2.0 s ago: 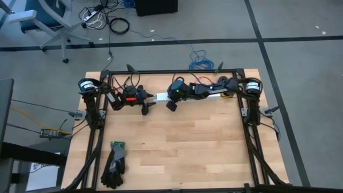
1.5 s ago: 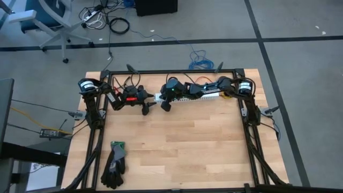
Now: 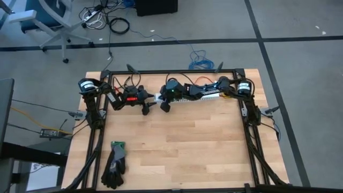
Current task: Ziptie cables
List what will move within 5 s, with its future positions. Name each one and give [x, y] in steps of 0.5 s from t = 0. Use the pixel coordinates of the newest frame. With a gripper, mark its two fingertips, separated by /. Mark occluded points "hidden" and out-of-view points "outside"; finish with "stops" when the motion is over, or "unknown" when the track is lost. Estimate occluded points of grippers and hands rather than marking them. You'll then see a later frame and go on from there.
robot's left gripper: [155, 97]/[156, 103] [155, 97]/[156, 103] [155, 97]/[156, 103] [155, 97]/[157, 105] [148, 92]/[150, 101] [140, 91]/[143, 100] [130, 90]/[133, 99] [131, 94]/[134, 104] [130, 93]/[132, 103] [131, 94]/[134, 105] [133, 99]/[134, 110]
robot's right gripper: [158, 99]/[158, 99] [162, 101]/[162, 101] [158, 97]/[158, 97] [160, 98]/[160, 98] [180, 99]/[180, 99] [192, 97]/[192, 97] [192, 98]/[192, 98] stops

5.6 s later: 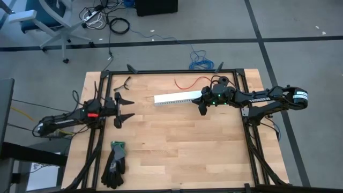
robot's right gripper: [192, 101]/[192, 101] [191, 101]/[191, 101] [201, 101]/[201, 101] [207, 109]/[207, 109] [214, 110]/[214, 110] [213, 109]/[213, 109] stops

